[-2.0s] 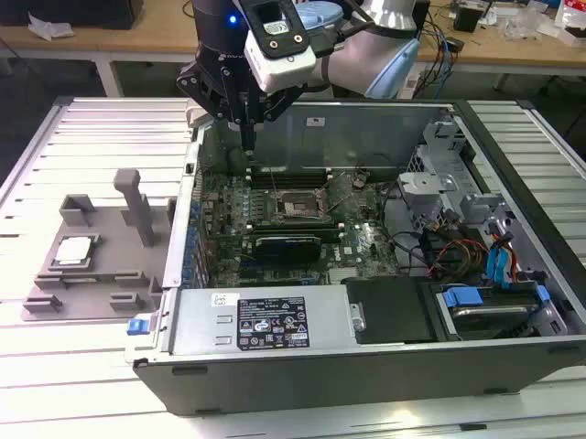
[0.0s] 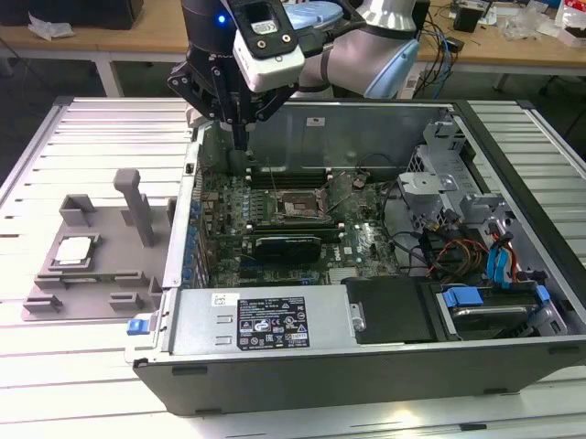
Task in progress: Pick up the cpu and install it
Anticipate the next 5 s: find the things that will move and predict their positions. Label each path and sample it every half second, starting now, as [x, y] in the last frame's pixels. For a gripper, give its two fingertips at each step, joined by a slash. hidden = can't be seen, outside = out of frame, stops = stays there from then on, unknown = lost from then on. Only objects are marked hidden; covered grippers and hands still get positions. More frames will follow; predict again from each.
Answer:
gripper: [243, 146]/[243, 146] [238, 146]/[237, 146] [230, 146]/[230, 146] [222, 146]/[222, 146] [214, 146]/[213, 146] [207, 146]/[207, 146] [200, 146]/[200, 146] [193, 146]/[193, 146] [184, 146]/[183, 146] [177, 146]/[176, 146] [166, 146]/[166, 146]

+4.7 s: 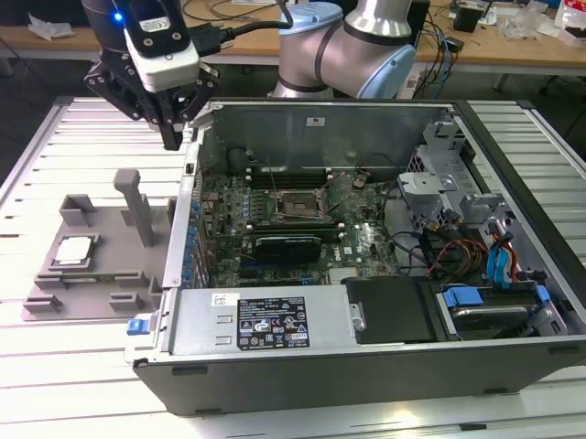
gripper: [174, 146]/[174, 146] [163, 146]/[162, 146] [151, 146]/[151, 146] [139, 146]/[138, 146] [131, 146]/[130, 146] [119, 146]/[118, 146] [107, 146]/[106, 146] [96, 146]/[95, 146] [78, 147]/[77, 147] [66, 148]/[66, 148] [61, 152]/[60, 152]

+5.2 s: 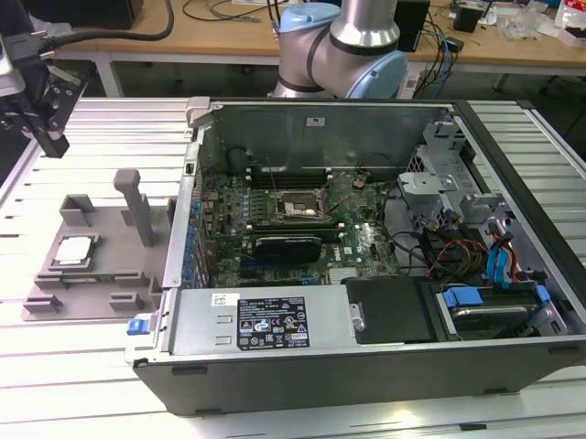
gripper: [59, 153]/[59, 153] [56, 157]/[56, 157] [58, 165]/[57, 165] [62, 174]/[62, 174] [65, 179]/[65, 179] [68, 183]/[67, 183] [71, 187]/[70, 187] stops

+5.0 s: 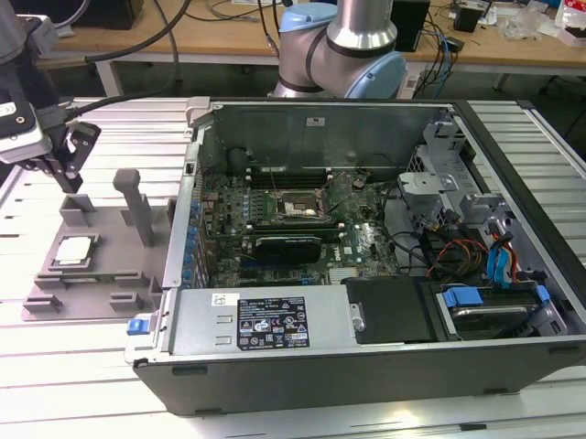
gripper: [74, 189]/[74, 189] [71, 189]/[70, 189] [68, 190]/[68, 190] [66, 191]/[66, 191] [63, 193]/[63, 193] [61, 195]/[61, 195] [61, 198]/[60, 198] [60, 203]/[60, 203] [60, 208]/[60, 208] [61, 212]/[61, 212] [62, 219]/[62, 219]

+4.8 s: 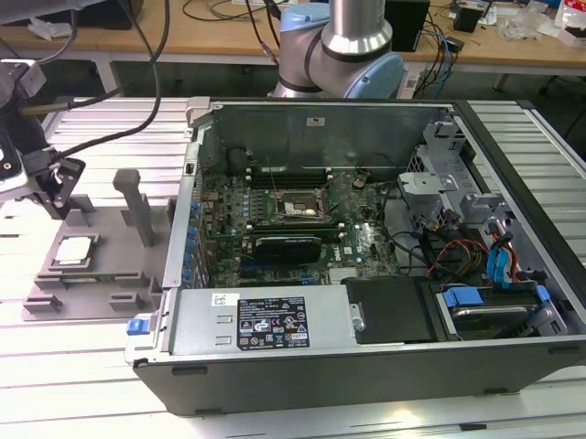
gripper: [62, 216]/[62, 216] [63, 225]/[63, 225] [65, 233]/[65, 233] [65, 237]/[65, 237] [67, 243]/[66, 243] [69, 245]/[69, 245] [70, 245]/[69, 245] [80, 245]/[57, 244] [86, 244]/[50, 243] [88, 245]/[49, 244] [90, 248]/[52, 248]

